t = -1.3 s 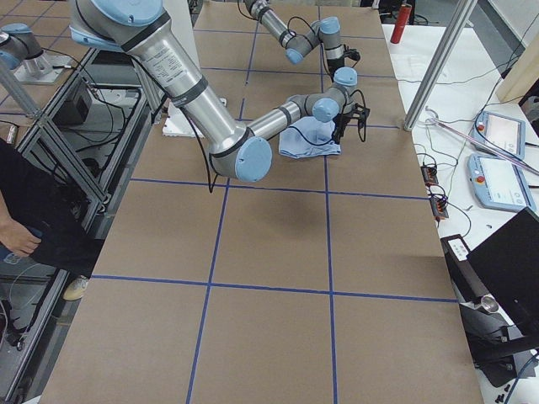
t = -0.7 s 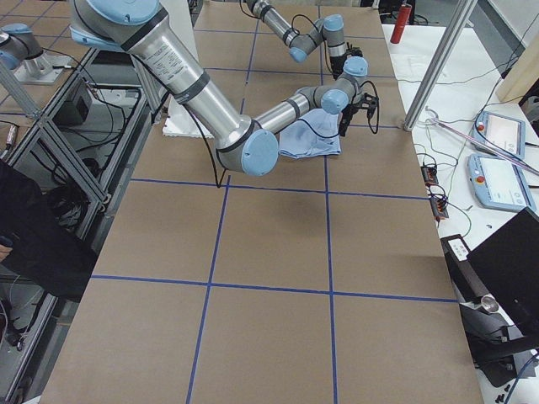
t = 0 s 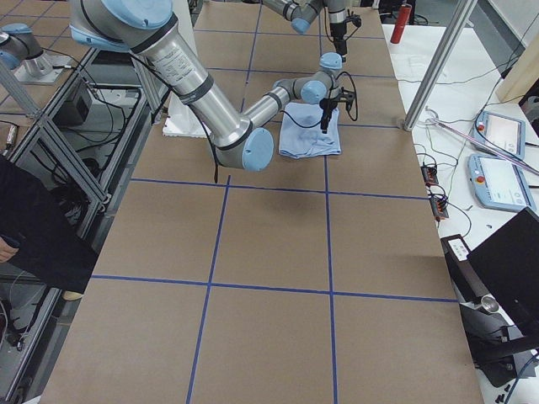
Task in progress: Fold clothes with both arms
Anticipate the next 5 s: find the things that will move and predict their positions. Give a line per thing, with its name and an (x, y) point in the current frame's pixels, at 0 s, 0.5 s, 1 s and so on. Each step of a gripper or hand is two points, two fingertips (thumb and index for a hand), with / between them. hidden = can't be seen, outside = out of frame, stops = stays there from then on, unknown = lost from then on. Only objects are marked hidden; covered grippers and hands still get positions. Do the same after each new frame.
human hand: (19, 250)/(13, 255) (23, 271)/(23, 279) (27, 292)/(33, 303) (32, 313)/(43, 326) (21, 254)/(26, 268) outside outside outside outside outside outside
robot's left gripper: (339, 54)/(344, 61) (340, 51)/(345, 57) (340, 51)/(344, 57) (340, 51)/(344, 57) (340, 51)/(344, 58) (339, 52)/(344, 58) (339, 52)/(344, 59) (340, 52)/(344, 59) (341, 52)/(345, 59) (343, 46)/(344, 54) (343, 20)/(342, 29)
robot's right gripper: (325, 119)/(322, 133) (317, 121)/(314, 133) (309, 125)/(306, 137) (306, 127)/(304, 137) (309, 131)/(309, 137) (312, 134)/(311, 136) (314, 137)/(314, 137) (333, 143)/(333, 143) (350, 147)/(350, 147) (368, 154)/(369, 163) (371, 203)/(378, 225)

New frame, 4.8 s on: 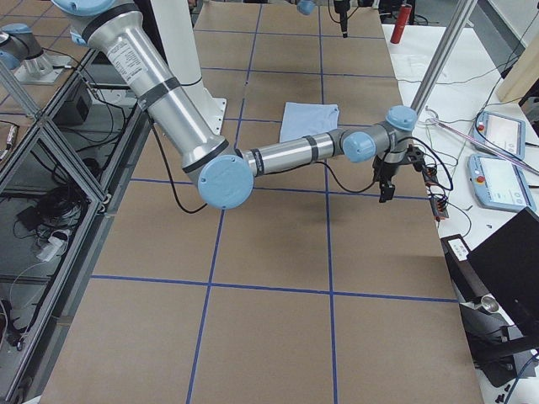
robot's left gripper: (345, 30)/(345, 39) (334, 6)/(331, 15) outside/(315, 5) outside/(311, 4) outside/(306, 3) outside/(306, 5) stops
robot's right gripper: (375, 181)/(380, 199) (353, 235)/(360, 261) (316, 263)/(321, 293) (309, 267)/(312, 298) (305, 252)/(303, 282) (302, 253)/(297, 283) (299, 261)/(294, 291) stops

